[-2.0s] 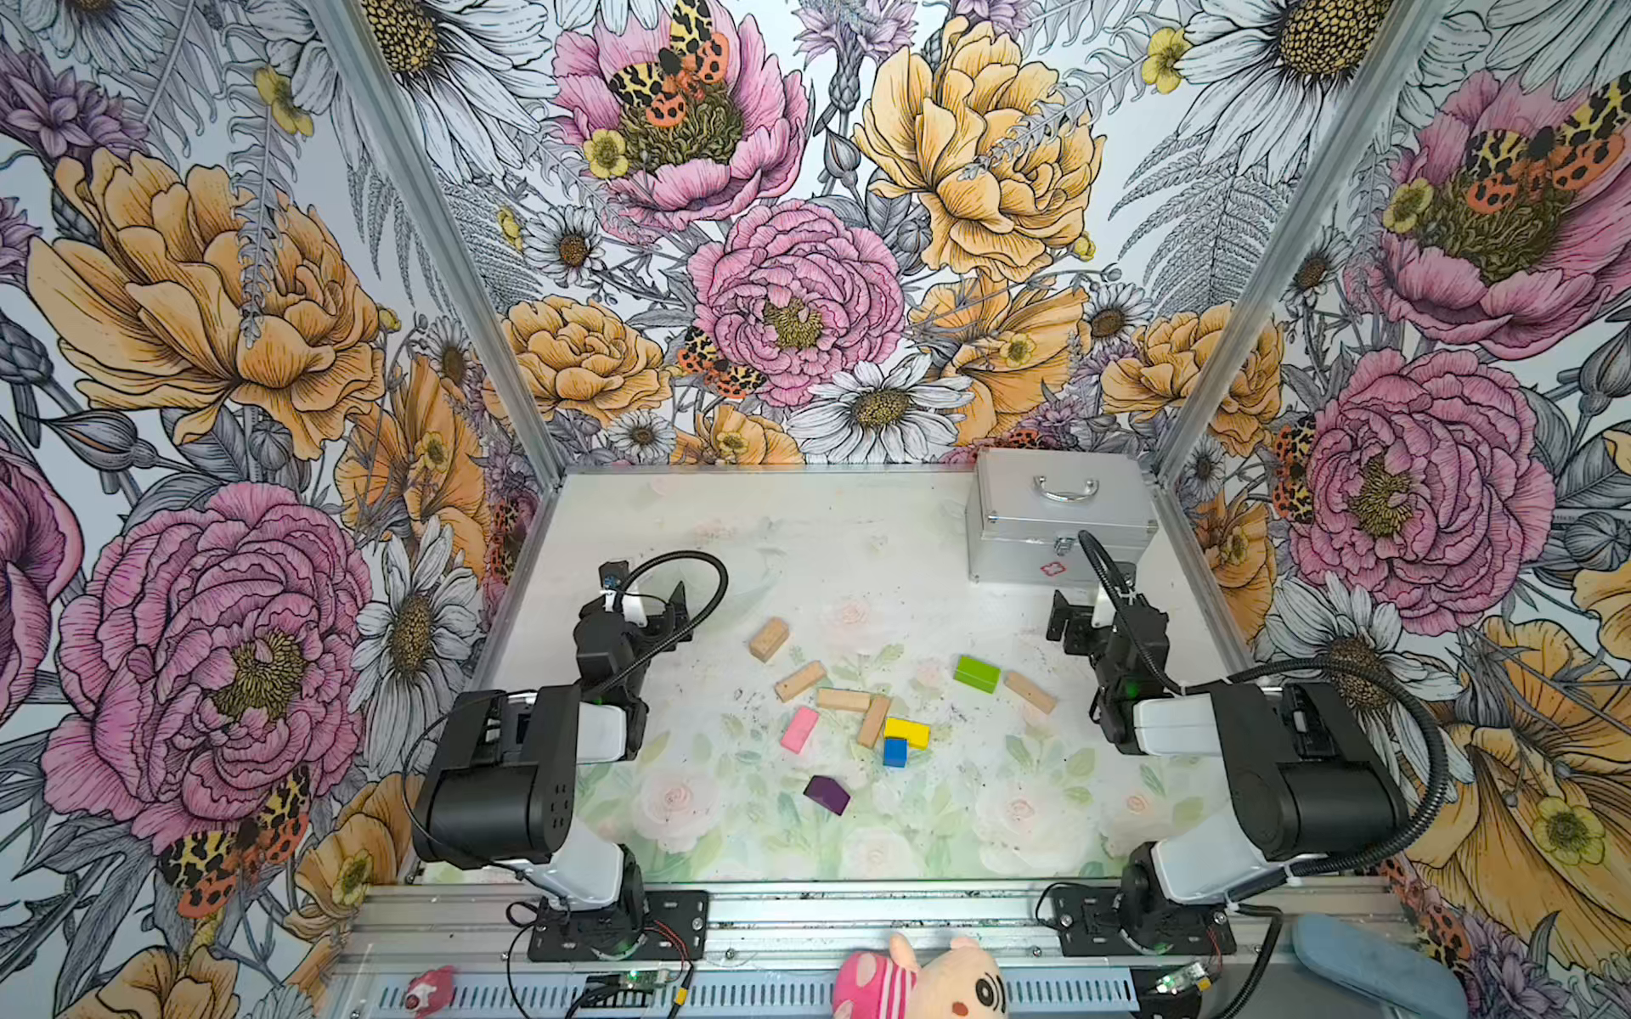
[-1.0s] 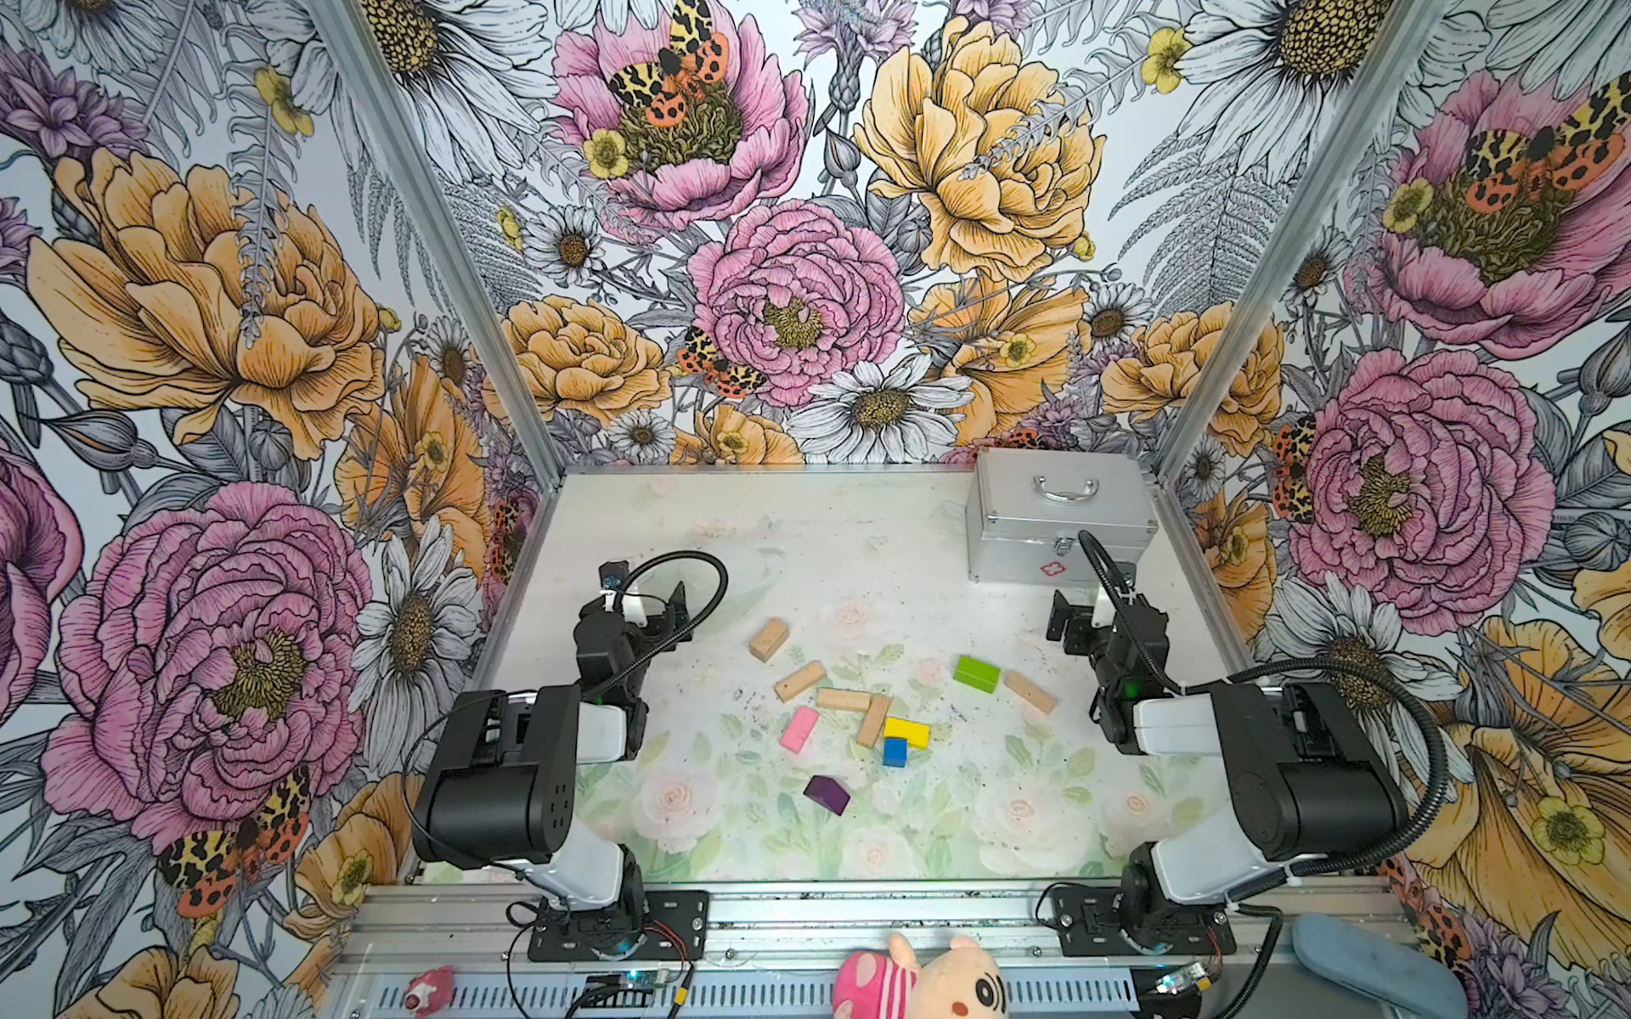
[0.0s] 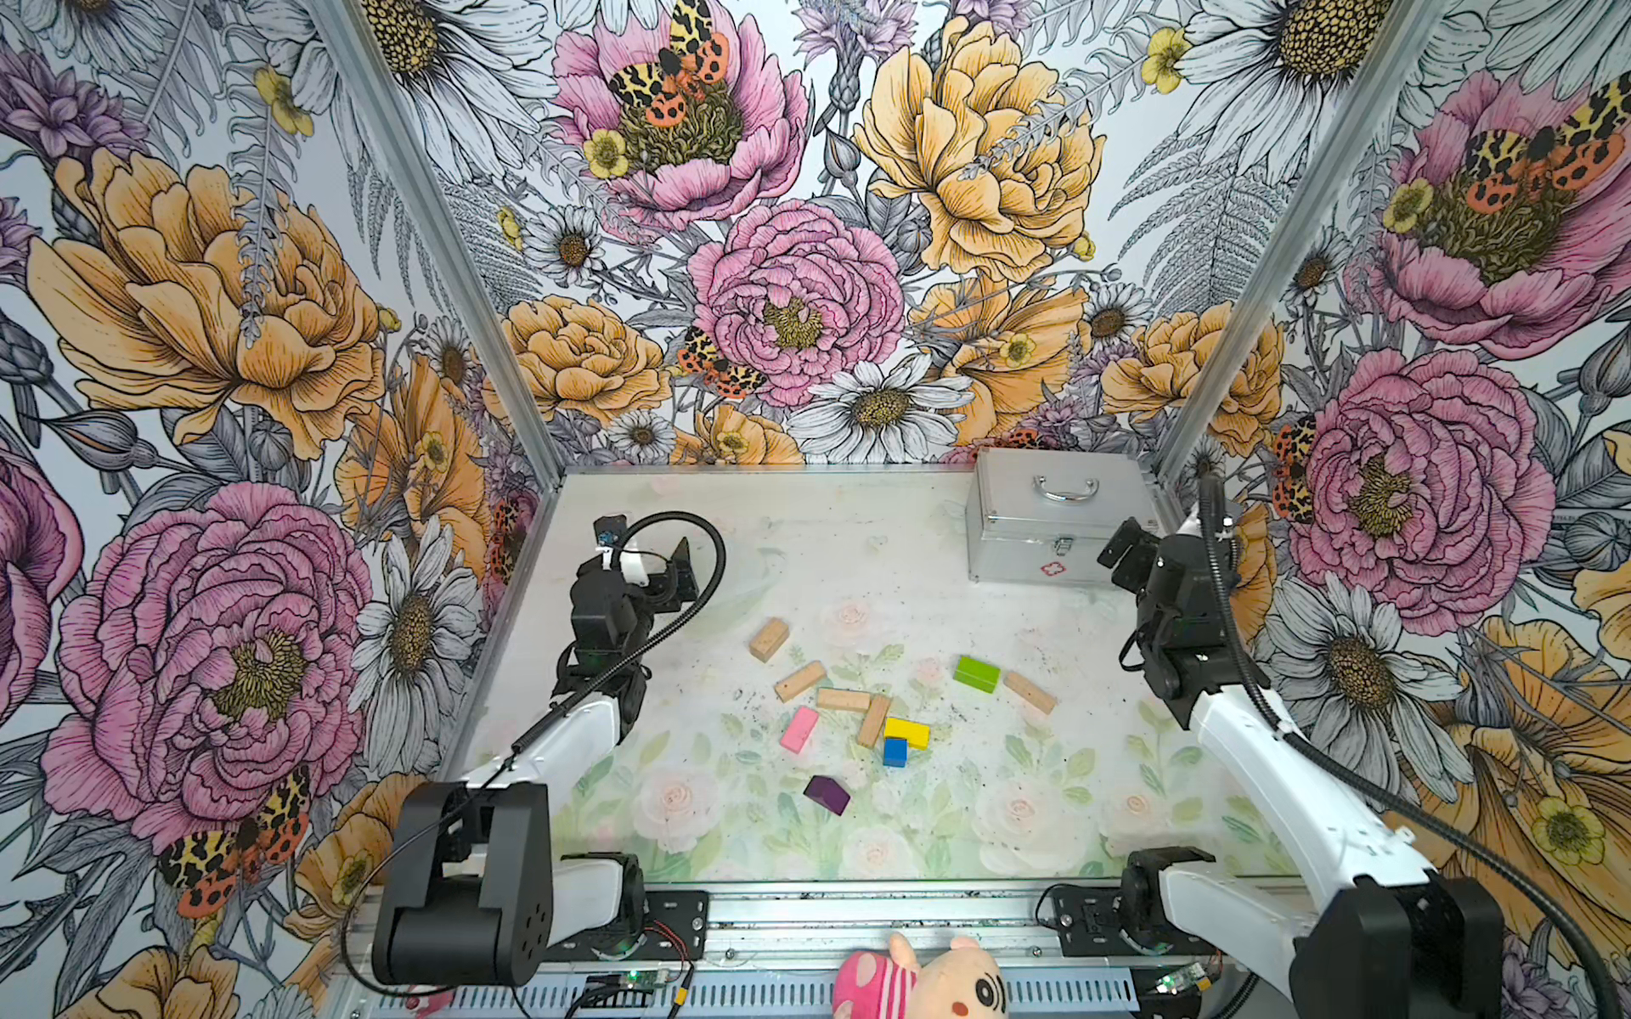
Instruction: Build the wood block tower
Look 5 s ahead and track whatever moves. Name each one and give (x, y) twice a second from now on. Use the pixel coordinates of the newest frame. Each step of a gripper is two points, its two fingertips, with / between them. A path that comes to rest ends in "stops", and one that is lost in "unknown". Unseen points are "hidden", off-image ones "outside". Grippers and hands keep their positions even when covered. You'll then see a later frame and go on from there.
green block: (976, 673) (976, 673) (976, 673) hidden (974, 673) (958, 665) (925, 632) (915, 622) stops
robot's left gripper: (623, 547)/(688, 543) (722, 593)/(792, 599) (760, 650)/(829, 670) (803, 668)/(869, 706) (808, 670)/(873, 710) (811, 670)/(875, 711) (801, 668)/(866, 708) (788, 665)/(855, 702) (776, 666)/(845, 698) (772, 710)/(838, 741) (755, 734)/(821, 755)
robot's right gripper: (1128, 523)/(1197, 557) (1043, 610)/(1101, 638) (974, 658)/(1032, 673) (948, 669)/(1005, 681) (953, 667)/(999, 677) (938, 655)/(977, 662) (907, 623)/(944, 627) (896, 614)/(934, 614) (908, 609)/(955, 610) (952, 684)/(1003, 685) (904, 715)/(953, 707)

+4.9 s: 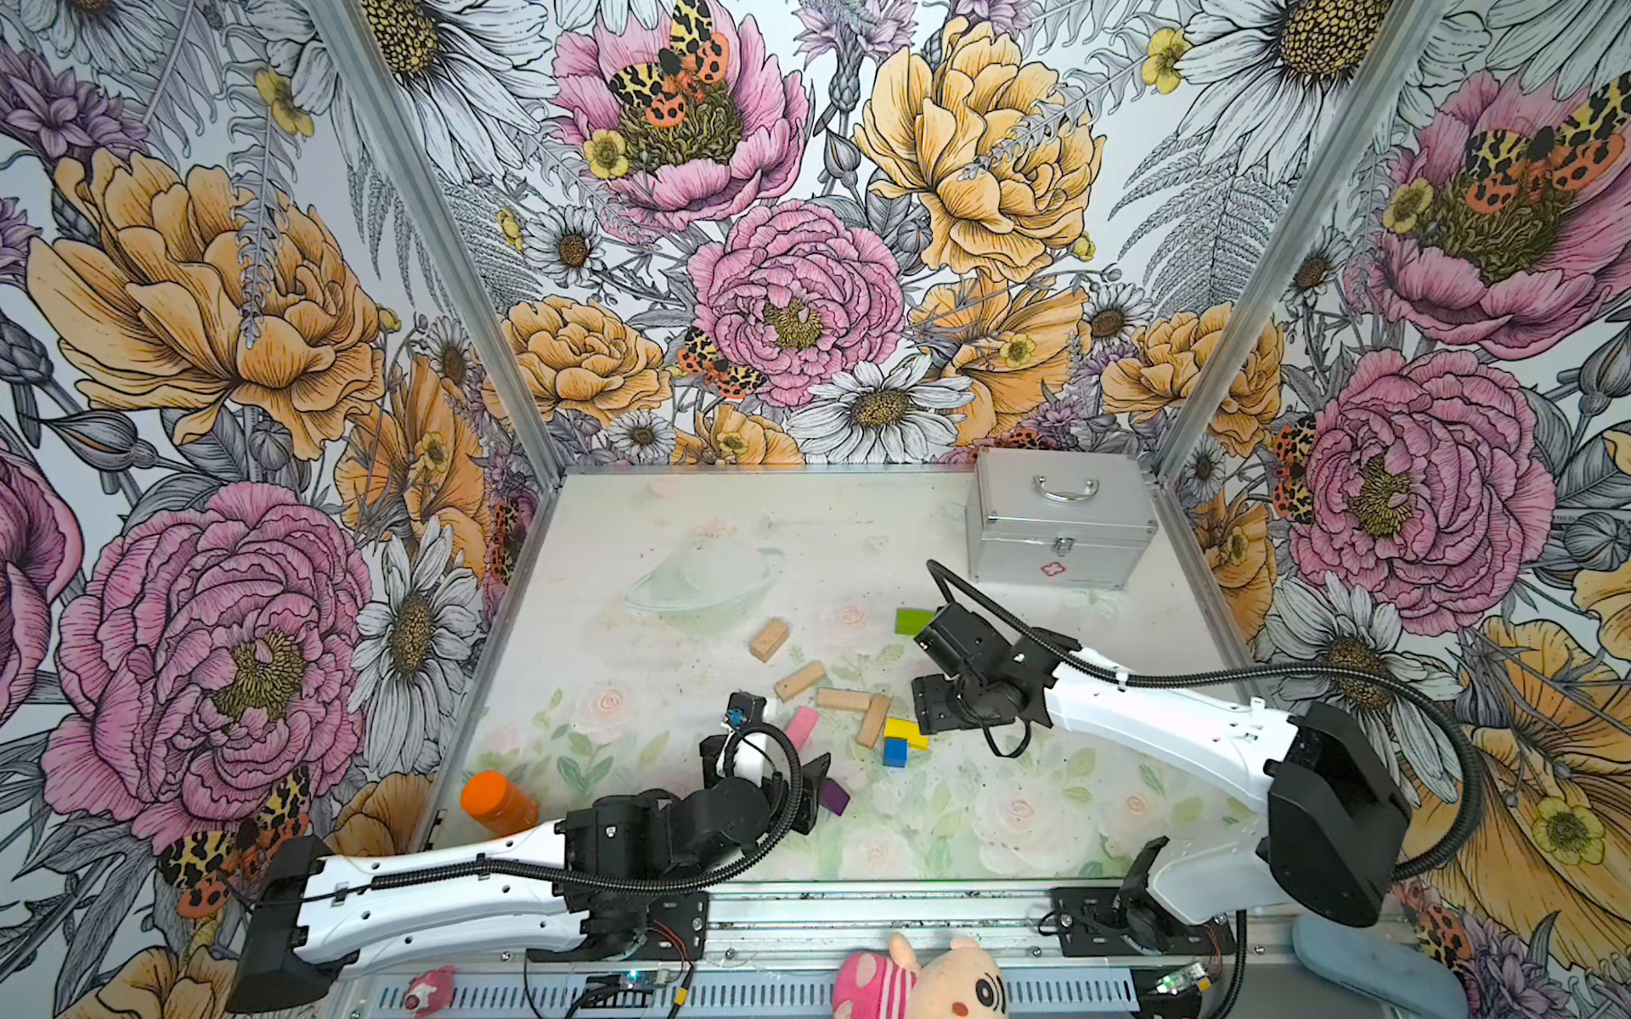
short natural wood block: (767, 637) (767, 637) (767, 637) (769, 641) (773, 642) (788, 637) (828, 606) hidden hidden hidden hidden
robot's left gripper: (761, 734)/(827, 758) (725, 731)/(791, 740) (701, 725)/(764, 723) (694, 727)/(757, 726) (683, 724)/(746, 725) (681, 720)/(745, 723) (680, 714)/(744, 717) (704, 701)/(770, 707) (743, 685)/(812, 698) (752, 679)/(820, 695) (752, 672)/(822, 686)
robot's right gripper: (918, 713)/(967, 706) (827, 676)/(876, 666) (767, 648)/(817, 642) (743, 633)/(792, 632) (750, 638)/(781, 638) (767, 636)/(787, 633) (828, 604)/(845, 600) (905, 677)/(922, 669) (931, 687)/(973, 671) (927, 693)/(982, 676) (938, 696)/(994, 681)

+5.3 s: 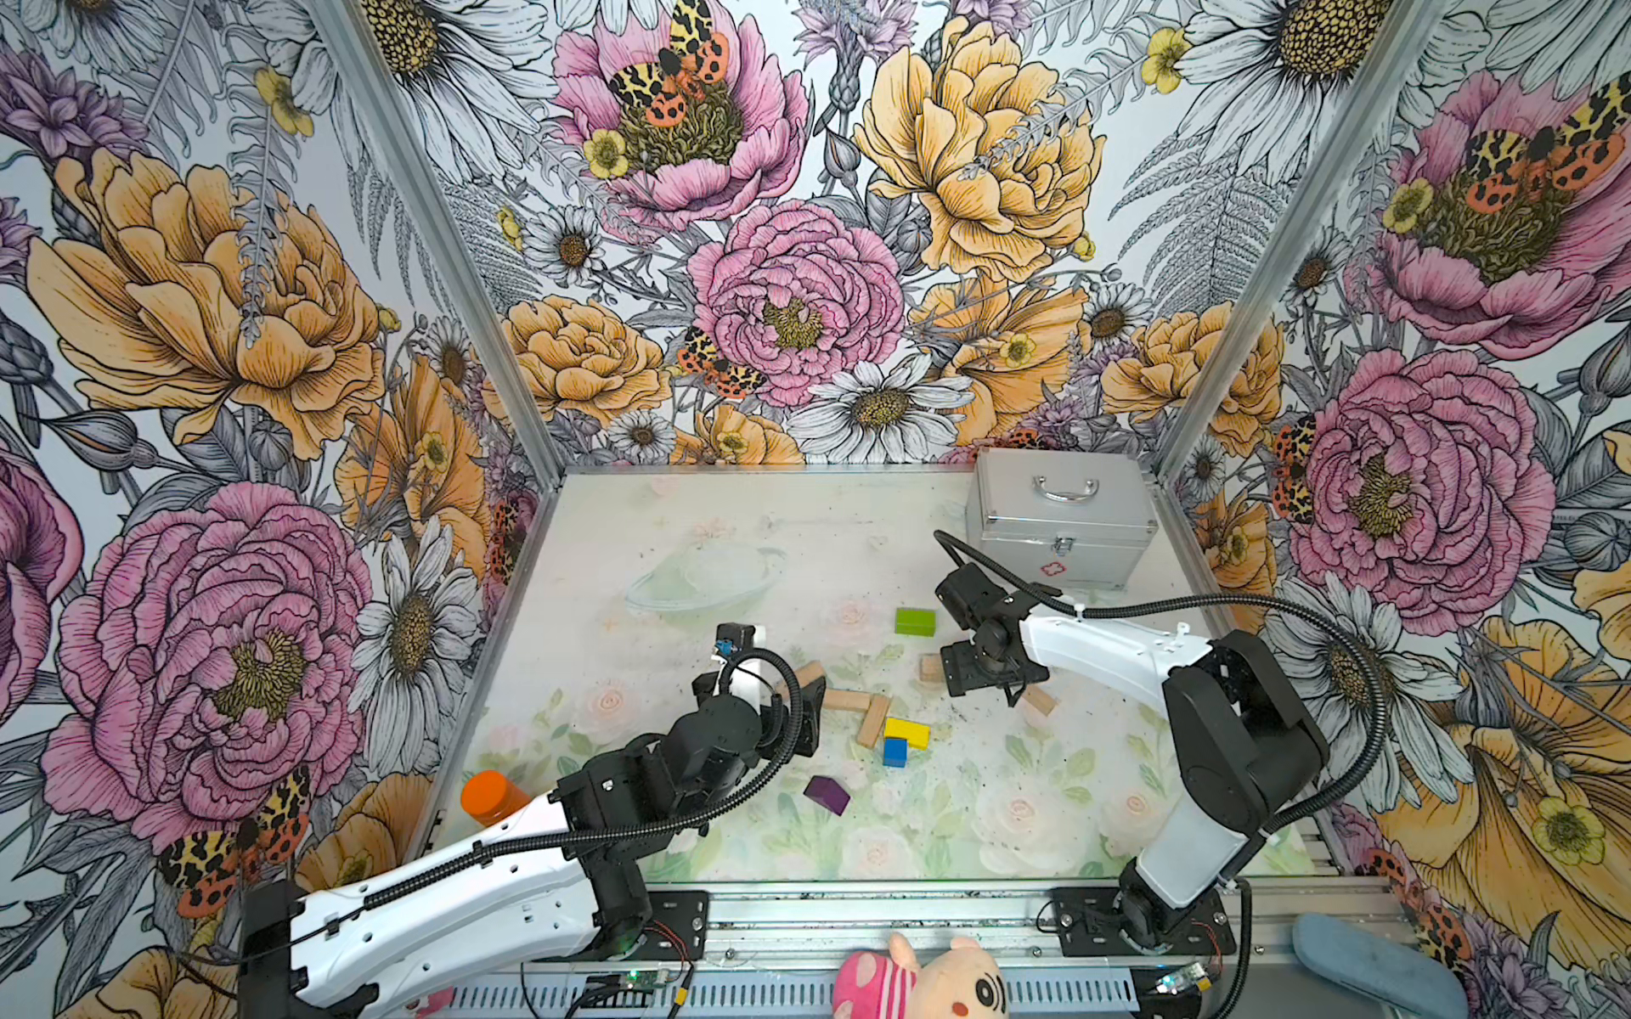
robot's left gripper: (754, 668)/(823, 682) (751, 664)/(819, 678) (735, 671)/(802, 684) (727, 672)/(795, 683) (718, 671)/(786, 681) stops
robot's right gripper: (959, 681)/(1016, 671) (939, 667)/(996, 664) (917, 677)/(968, 675) (911, 668)/(948, 667) (894, 655)/(931, 655) (890, 649)/(927, 649) (896, 649)/(933, 649) stops

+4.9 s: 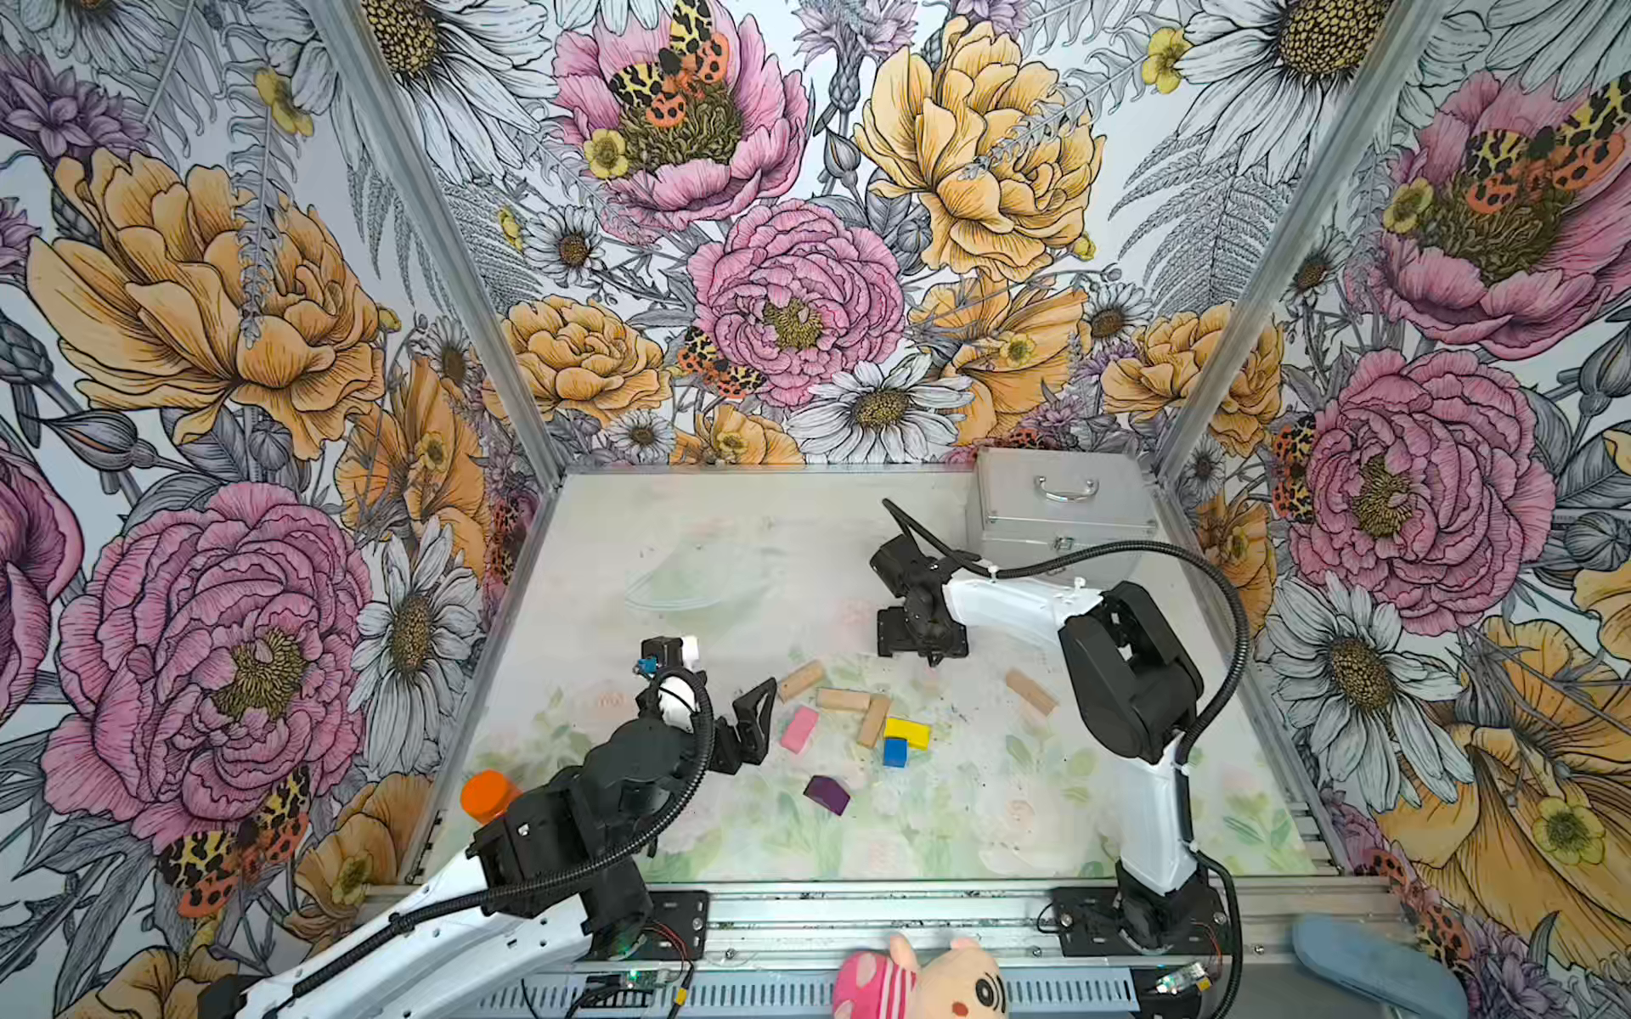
long natural wood block: (1029, 690) (1029, 690) hidden hidden hidden hidden (1022, 688) (1017, 688) (988, 690) stops
robot's left gripper: (708, 675)/(774, 684) (715, 676)/(782, 684) (780, 696)/(849, 716) (841, 680)/(910, 706) (822, 674)/(890, 698) (802, 678)/(869, 700) (788, 679)/(855, 698) stops
robot's right gripper: (890, 648)/(941, 648) (923, 618)/(980, 623) (991, 683)/(1052, 691) (1019, 695)/(1079, 707) (1000, 699)/(1048, 708) (975, 681)/(1019, 692) (999, 681)/(1023, 685) (1005, 683)/(1014, 685) (979, 694)/(993, 700) (999, 687)/(1033, 699) (989, 690)/(1022, 696)

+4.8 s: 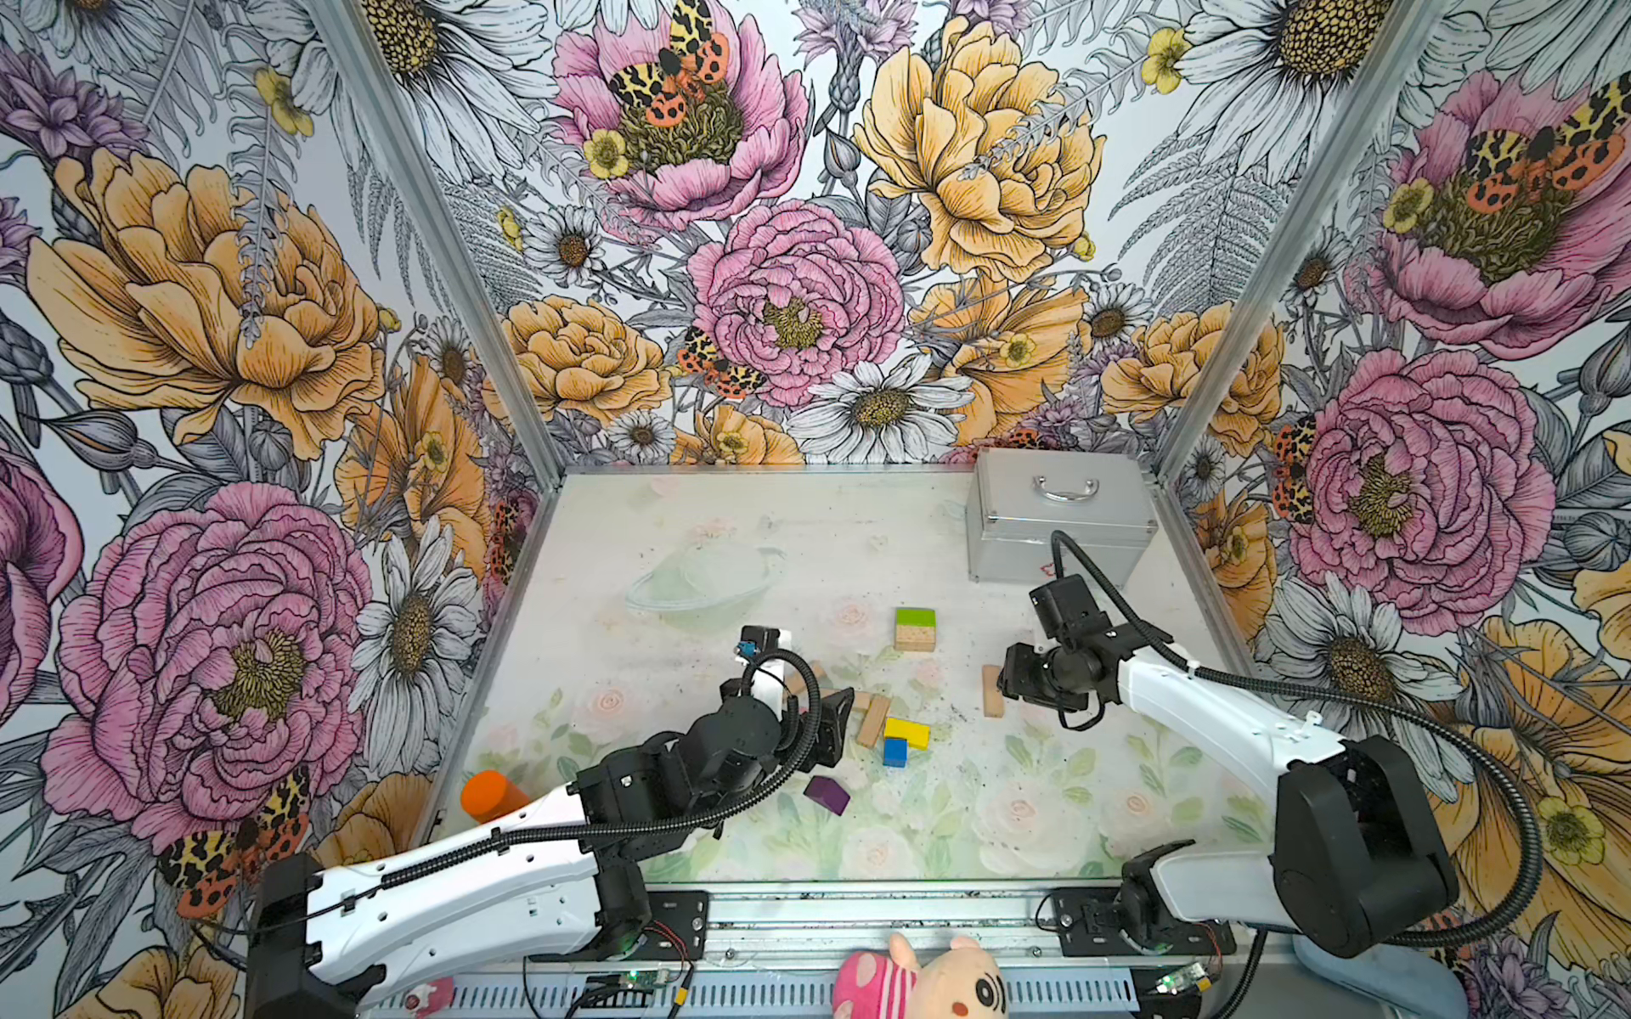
long natural wood block: (991, 690) (991, 690) (986, 682) (959, 641) (926, 613) hidden hidden hidden hidden hidden (905, 624)
robot's left gripper: (785, 678)/(851, 694) (782, 687)/(847, 706) (821, 729)/(879, 767) (819, 723)/(877, 764) (815, 717)/(873, 757) stops
robot's right gripper: (999, 684)/(1031, 692) (985, 692)/(1016, 696) (986, 693)/(1005, 696) (965, 656)/(981, 658) (916, 618)/(931, 620) (902, 620)/(916, 620) (900, 621)/(915, 621) stops

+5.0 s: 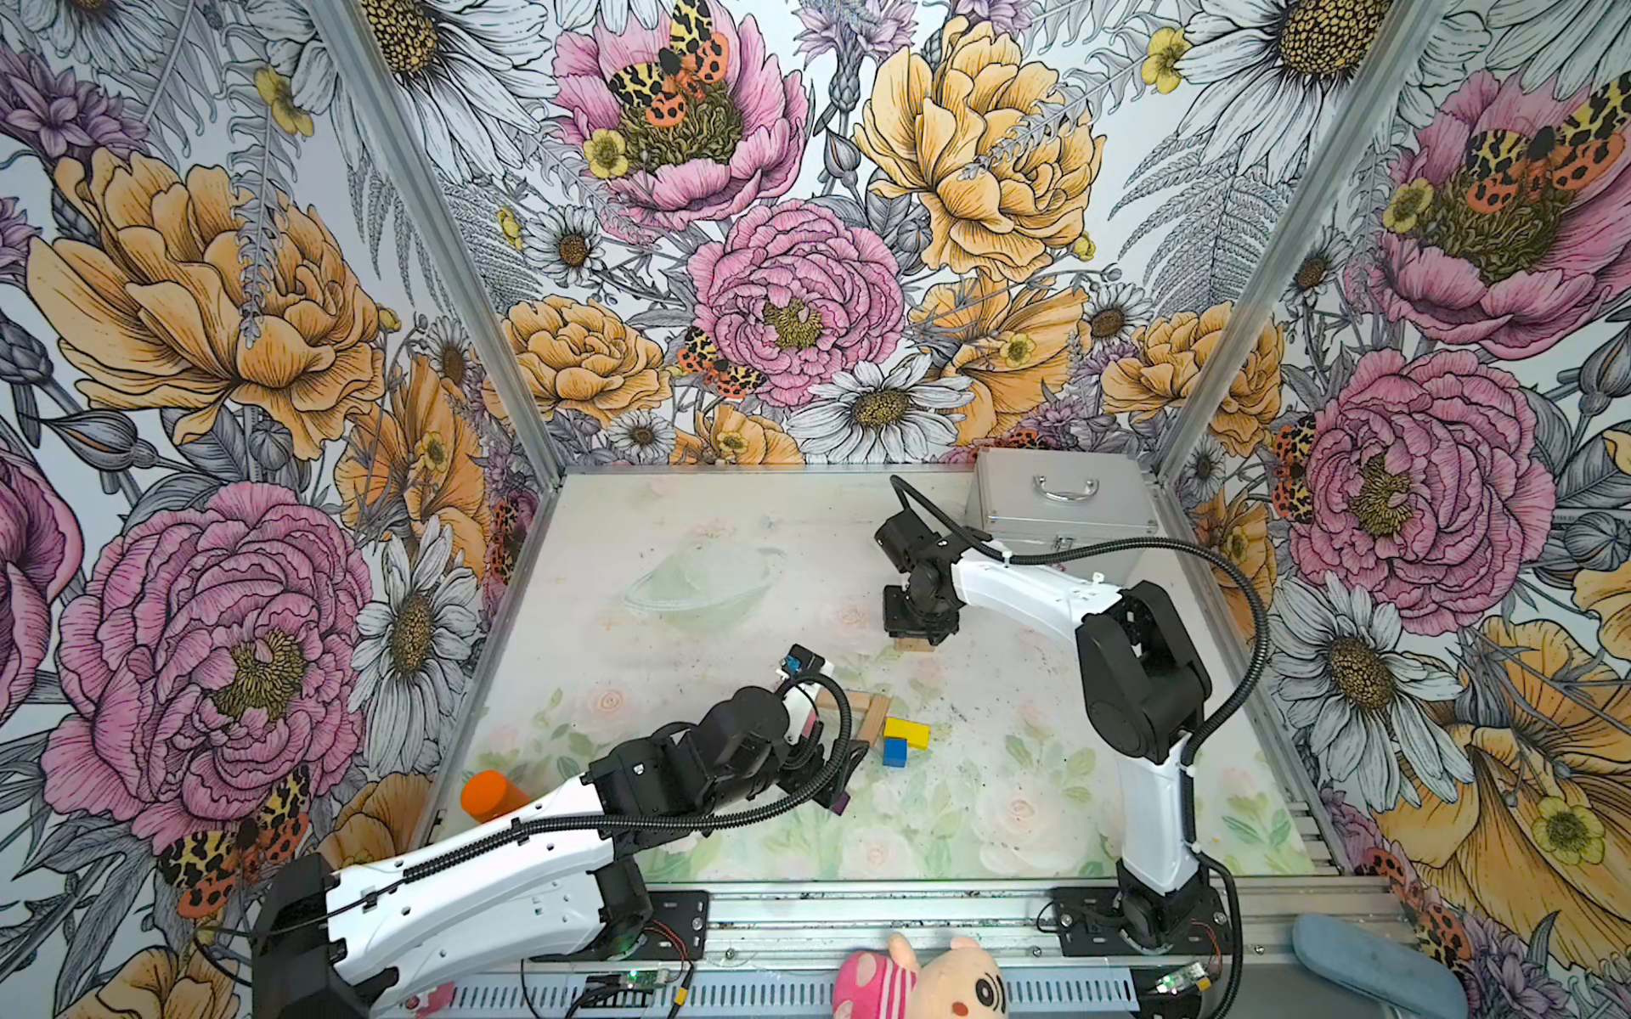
long natural wood block: (872, 721) (872, 721) (872, 721) (872, 721) (872, 721) (872, 721) (872, 721) (872, 721) (870, 718) hidden (953, 637)
robot's left gripper: (807, 709)/(866, 748) (808, 709)/(866, 750) (797, 708)/(858, 746) (758, 728)/(818, 748) (756, 736)/(815, 754) (754, 737)/(813, 756) (754, 736)/(813, 757) (754, 736)/(813, 757) (754, 736)/(813, 757) (753, 733)/(814, 753) (780, 699)/(845, 721)
robot's right gripper: (894, 632)/(916, 633) (895, 630)/(918, 631) (886, 625)/(922, 625) (866, 653)/(901, 649) (850, 709)/(881, 704) (857, 722)/(887, 719) (860, 721)/(884, 718) (859, 724)/(883, 722) (864, 724)/(880, 723) (874, 690)/(890, 689) (934, 646)/(950, 647)

